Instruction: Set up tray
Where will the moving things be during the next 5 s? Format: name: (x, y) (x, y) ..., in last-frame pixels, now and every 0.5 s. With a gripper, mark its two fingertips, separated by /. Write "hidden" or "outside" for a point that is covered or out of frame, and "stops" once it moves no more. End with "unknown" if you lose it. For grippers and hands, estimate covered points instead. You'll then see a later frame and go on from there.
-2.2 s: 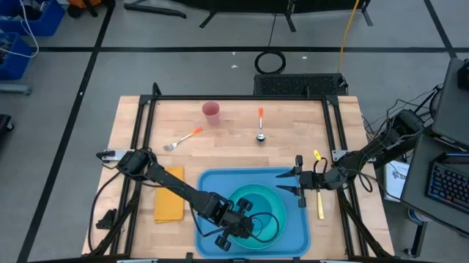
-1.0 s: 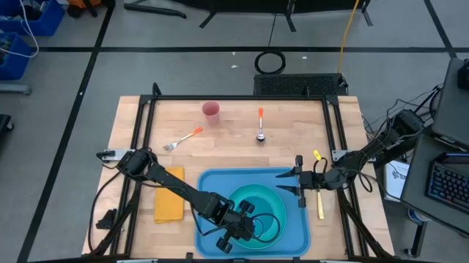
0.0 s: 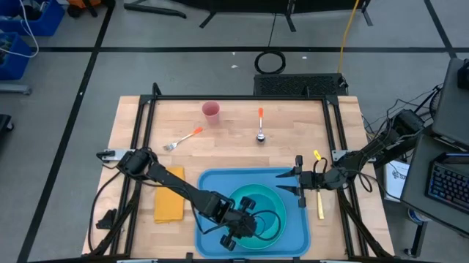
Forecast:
robot's left gripper: (252, 224)/(249, 230) (248, 225)/(245, 232) (239, 205)/(237, 211) (228, 193)/(228, 200) (210, 191)/(210, 199) (201, 187)/(200, 194) (201, 187)/(200, 194) (191, 181)/(189, 188) (186, 174)/(185, 181) (189, 167)/(188, 173) (191, 160)/(190, 166)
robot's right gripper: (276, 185)/(276, 178) (276, 185)/(276, 178) (276, 187)/(276, 179) (276, 187)/(276, 179) (276, 186)/(276, 178) (270, 179)/(269, 172) (258, 159)/(258, 152) (245, 152)/(245, 145) (231, 139)/(231, 132) (221, 131)/(220, 124) (216, 125)/(215, 119)

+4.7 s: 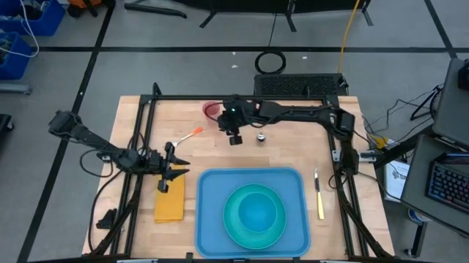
pink cup: (211, 113) (211, 113) (211, 113) (211, 113) (211, 113) (211, 113) (211, 113) (213, 112) (216, 112) (217, 105) hidden
robot's right gripper: (220, 129)/(219, 123) (216, 124)/(215, 118) (218, 119)/(217, 113) (217, 118)/(216, 112) (216, 119)/(215, 113) (216, 119)/(216, 113) (218, 119)/(218, 113) (218, 122)/(217, 116) (217, 118)/(217, 118) (221, 113)/(221, 113) (241, 123)/(241, 123)

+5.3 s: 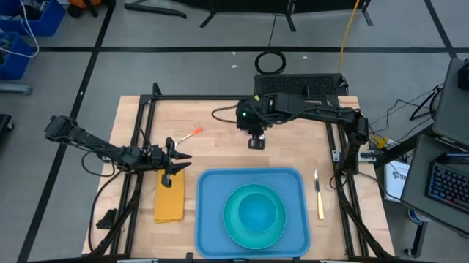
robot's right gripper: (249, 130)/(249, 130) (264, 145)/(264, 145) (278, 161)/(278, 161) (285, 173)/(285, 173) (289, 182)/(289, 182) (288, 184)/(288, 184) (287, 186)/(287, 186) (288, 188)/(288, 186) (286, 190)/(287, 184) (287, 187)/(287, 181) (280, 183)/(279, 176)

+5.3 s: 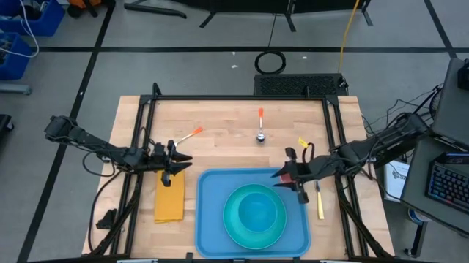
robot's left gripper: (193, 158)/(192, 163) (191, 155)/(190, 160) (199, 155)/(201, 160) (199, 180)/(201, 185) (190, 201)/(192, 203) (183, 212)/(184, 212) (187, 216)/(187, 216) (192, 229)/(195, 231) (190, 233)/(194, 235) (175, 216)/(178, 218) (177, 216)/(180, 218)
robot's right gripper: (273, 185)/(271, 178) (261, 179)/(259, 172) (259, 172)/(258, 164) (260, 172)/(259, 164) (258, 169)/(256, 162) (256, 165)/(255, 158) (259, 179)/(257, 172) (258, 179)/(255, 172) (260, 185)/(257, 177) stops

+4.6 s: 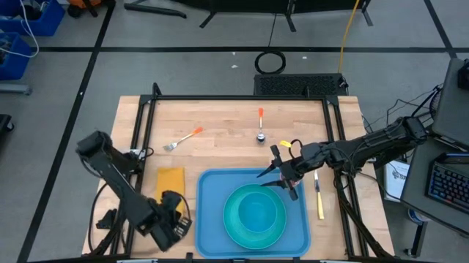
yellow napkin: (169, 194) (169, 194) (169, 194) (169, 194) (169, 194) (169, 194) (169, 194) (169, 194) (168, 193) (175, 196) (183, 200)
robot's left gripper: (176, 213)/(178, 215) (177, 217)/(179, 219) (181, 220)/(186, 225) (175, 217)/(185, 225) (174, 215)/(183, 223) (174, 213)/(183, 221) (175, 211)/(184, 219) (176, 212)/(182, 218) (179, 212)/(180, 212) (189, 215)/(189, 215) (187, 213)/(187, 214)

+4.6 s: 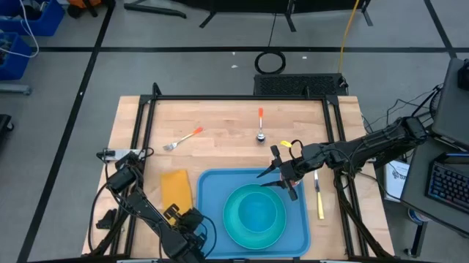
yellow napkin: (177, 197) (185, 201) (193, 205) (201, 209) (205, 214) (209, 220) (210, 221) (211, 221) (211, 222) (210, 222) (213, 216)
robot's left gripper: (189, 215)/(189, 215) (187, 213)/(188, 213) (206, 219)/(206, 219) (214, 228)/(214, 228) (217, 239)/(217, 239) (215, 233)/(217, 239) (219, 240)/(221, 248) (212, 216)/(213, 219) (210, 214)/(210, 214) (211, 212)/(211, 212) (214, 204)/(214, 204)

